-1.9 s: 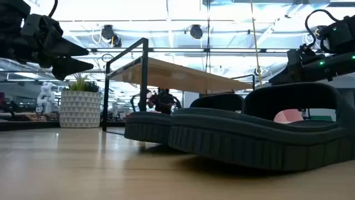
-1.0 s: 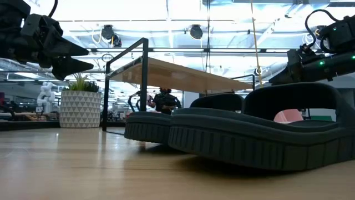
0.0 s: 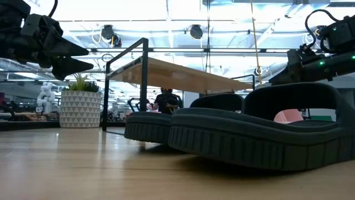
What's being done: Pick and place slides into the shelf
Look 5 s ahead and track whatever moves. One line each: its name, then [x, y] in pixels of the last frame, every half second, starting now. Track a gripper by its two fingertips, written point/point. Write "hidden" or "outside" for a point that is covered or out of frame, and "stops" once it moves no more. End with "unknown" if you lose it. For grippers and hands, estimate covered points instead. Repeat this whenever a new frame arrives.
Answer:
robot's left gripper: [94, 68]/[89, 55] [94, 69]/[90, 56] [89, 30]/[86, 9] [80, 3]/outside outside outside outside outside outside outside [233, 25]/[254, 10]
robot's right gripper: [270, 87]/[272, 90] [270, 86]/[272, 88] [277, 25]/[276, 30] outside outside outside outside outside outside outside outside

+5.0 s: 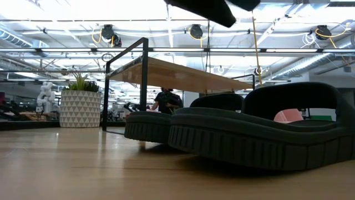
black slide sandal: [185, 121] [185, 121] [185, 121] [185, 121] [185, 121] [185, 121] [185, 121] [185, 118] [185, 120] [188, 115] [196, 60]
black slide sandal: [265, 128] [265, 128] [265, 128] [265, 128] [265, 128] [265, 128] [265, 128] [265, 128] [265, 128] [268, 129] [282, 132]
robot's left gripper: [233, 25]/[254, 10] [232, 51]/[237, 58] [231, 80]/[231, 99] [223, 84]/[224, 105] [222, 86]/[223, 107] [227, 88]/[232, 106] [229, 87]/[235, 105] [229, 82]/[231, 103] [224, 92]/[223, 114] [235, 105]/[235, 108] [224, 64]/[224, 64]

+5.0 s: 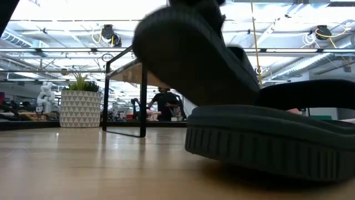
black slide sandal: [196, 60] hidden hidden hidden hidden hidden hidden hidden hidden hidden [176, 32]
robot's left gripper: [224, 64]/[224, 64] outside outside outside outside outside outside outside [172, 10]/[172, 10] [158, 33]/[158, 33] [165, 45]/[165, 45]

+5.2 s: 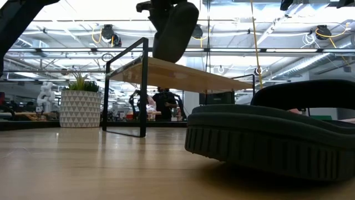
black slide sandal: [176, 32] [175, 29] [174, 26] [173, 23] [176, 21] [178, 19] [183, 24] [184, 24] [184, 26] stops
robot's left gripper: [166, 41]/[166, 41] [165, 41]/[165, 41] [165, 37]/[165, 37] [168, 27]/[168, 27] [172, 17]/[172, 17] [171, 24]/[171, 24] [174, 29]/[174, 29] [178, 27]/[178, 27] [175, 30]/[175, 30] stops
robot's right gripper: outside outside outside/[239, 4] outside/[217, 6] outside/[207, 5] outside/[198, 5] [195, 5]/[195, 19] [194, 15]/[197, 26] [192, 18]/[196, 26] [192, 16]/[196, 23] [192, 14]/[196, 21]

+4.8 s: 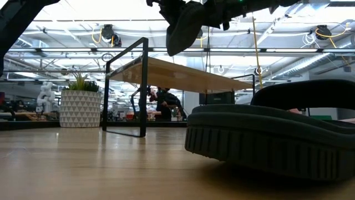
black slide sandal: [186, 28] [186, 28] [186, 28] [188, 27] [193, 26] [197, 28] [199, 31] [200, 32] [184, 22] [160, 13] [156, 27]
robot's left gripper: [177, 31]/[177, 31] [177, 31]/[177, 31] [178, 31]/[178, 31] [177, 31]/[177, 31] [185, 28]/[185, 28] [188, 27]/[188, 27] [191, 26]/[192, 26] [188, 10]/[191, 11] outside outside outside
robot's right gripper: [192, 14]/[196, 21] [192, 14]/[196, 21] [192, 14]/[195, 21] [191, 16]/[194, 23] [191, 23]/[194, 29] [194, 30]/[197, 33] [196, 33]/[196, 33] [197, 35]/[197, 35] [186, 13]/[186, 13] [164, 17]/[164, 17] [158, 31]/[158, 31]

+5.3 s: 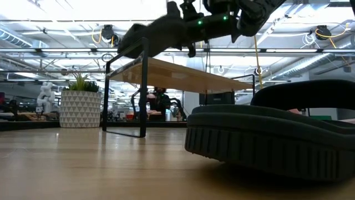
black slide sandal: [153, 37] [152, 42] [151, 48] [149, 54] stops
robot's right gripper: [155, 40]/[155, 40] [154, 44]/[154, 44] [154, 46]/[154, 46] [151, 53]/[151, 53] [151, 56]/[151, 56] [154, 62]/[154, 62] [154, 62]/[154, 62] [151, 63]/[154, 65] [150, 61]/[154, 66] [149, 59]/[155, 65] [150, 54]/[156, 62]

